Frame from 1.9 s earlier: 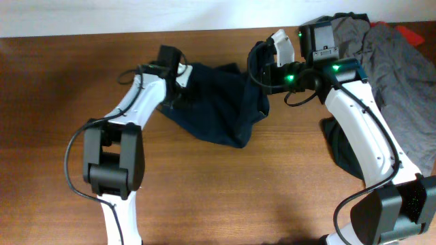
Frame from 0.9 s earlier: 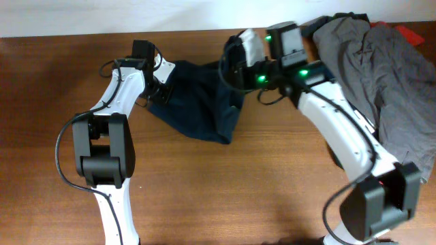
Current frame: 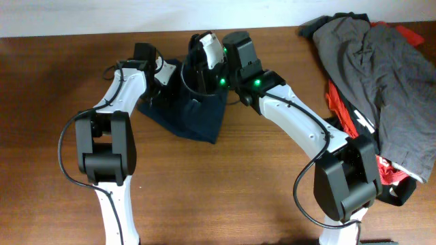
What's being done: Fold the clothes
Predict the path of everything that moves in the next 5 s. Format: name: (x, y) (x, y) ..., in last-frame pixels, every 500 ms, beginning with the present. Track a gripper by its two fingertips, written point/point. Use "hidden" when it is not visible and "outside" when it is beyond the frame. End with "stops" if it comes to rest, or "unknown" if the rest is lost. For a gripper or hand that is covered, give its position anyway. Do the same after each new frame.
navy blue garment: (187, 97) (211, 95) (213, 93) (203, 94) (195, 94) (189, 95) (190, 97) (191, 99) (191, 99) (191, 99) (194, 95)
robot's left gripper: (171, 99)/(171, 99) (209, 103)/(209, 103) (180, 97)/(180, 97) (142, 89)/(142, 89) (157, 94)/(157, 94) (162, 98)/(162, 98) (162, 98)/(162, 98) (117, 88)/(134, 85) (148, 77)/(164, 80) (157, 86)/(174, 91) (176, 94)/(177, 95)
robot's right gripper: (189, 71)/(189, 71) (250, 59)/(250, 59) (226, 63)/(226, 63) (225, 62)/(225, 62) (215, 63)/(215, 63) (186, 65)/(186, 65) (162, 80)/(179, 65) (193, 73)/(217, 66) (233, 79)/(258, 80) (250, 78)/(275, 78) (250, 78)/(275, 78)

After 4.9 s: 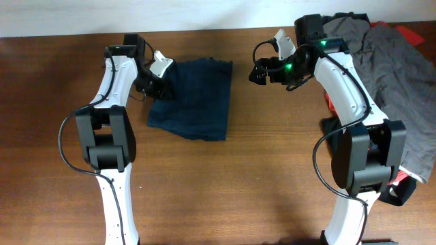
navy blue garment: (191, 99) (196, 82) (114, 73) (82, 70) (80, 70) stops
robot's left gripper: (167, 93)/(177, 96) (177, 83)/(177, 82) (95, 89)/(95, 87) (77, 99)/(76, 86) (70, 99)/(74, 86) (60, 107)/(76, 83) (36, 99)/(57, 72) (61, 61)/(94, 40) (66, 60)/(99, 40) stops
robot's right gripper: (250, 78)/(275, 78) (250, 78)/(275, 78) (252, 78)/(277, 78) (252, 78)/(277, 78) (252, 78)/(277, 78) (251, 76)/(276, 76) (257, 55)/(284, 51) (289, 43)/(328, 22) (305, 56)/(349, 28) (343, 86)/(405, 57) (305, 123)/(349, 104)

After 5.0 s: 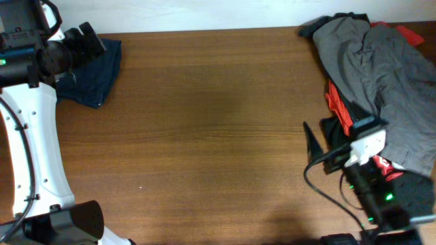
robot's left gripper: (66, 61)/(100, 41) (67, 61)/(100, 41) (67, 61)/(100, 41) (67, 61)/(100, 41) (67, 61)/(100, 41) (68, 42)/(103, 26) (104, 91)/(143, 93) (118, 139)/(155, 146) (117, 152)/(154, 157) (112, 154)/(150, 157) (112, 154)/(150, 157)
robot's right gripper: (305, 123)/(349, 104) (292, 153)/(329, 138) (290, 155)/(325, 143) stops

